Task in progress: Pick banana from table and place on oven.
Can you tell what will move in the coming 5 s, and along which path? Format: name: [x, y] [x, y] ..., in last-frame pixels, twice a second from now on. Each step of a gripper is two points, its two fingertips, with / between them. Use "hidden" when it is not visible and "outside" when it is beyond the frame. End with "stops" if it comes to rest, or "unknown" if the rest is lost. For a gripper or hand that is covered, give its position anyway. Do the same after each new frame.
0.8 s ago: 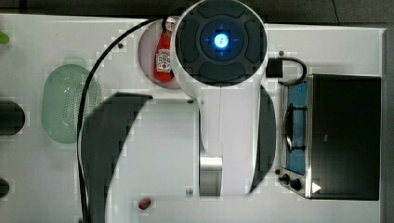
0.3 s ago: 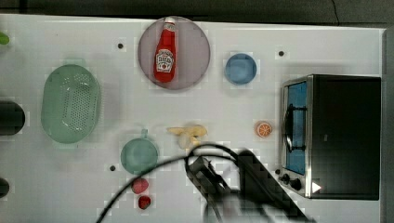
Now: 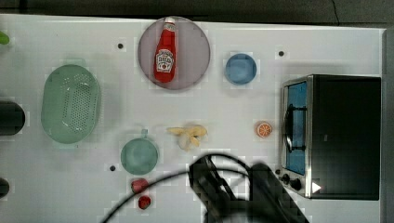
peeled yellow banana: [188, 136] [188, 136] [188, 136] [188, 136] [188, 136] hidden hidden hidden hidden [316, 131] [330, 133]
black robot gripper: [197, 178]/[204, 160] [202, 152]/[207, 130] [203, 136]/[206, 113] [195, 136]/[198, 115] [188, 137]/[191, 122] [186, 137]/[188, 125] [186, 134]/[188, 123] [220, 133]/[223, 122] [264, 132]/[268, 121] [308, 132]/[313, 121] [326, 134]/[332, 123]

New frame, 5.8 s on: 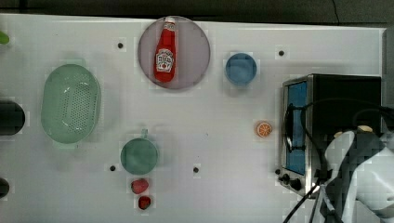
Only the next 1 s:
black robot gripper: [349, 139]/[354, 128] [346, 142]/[352, 125] [337, 118]/[344, 100]

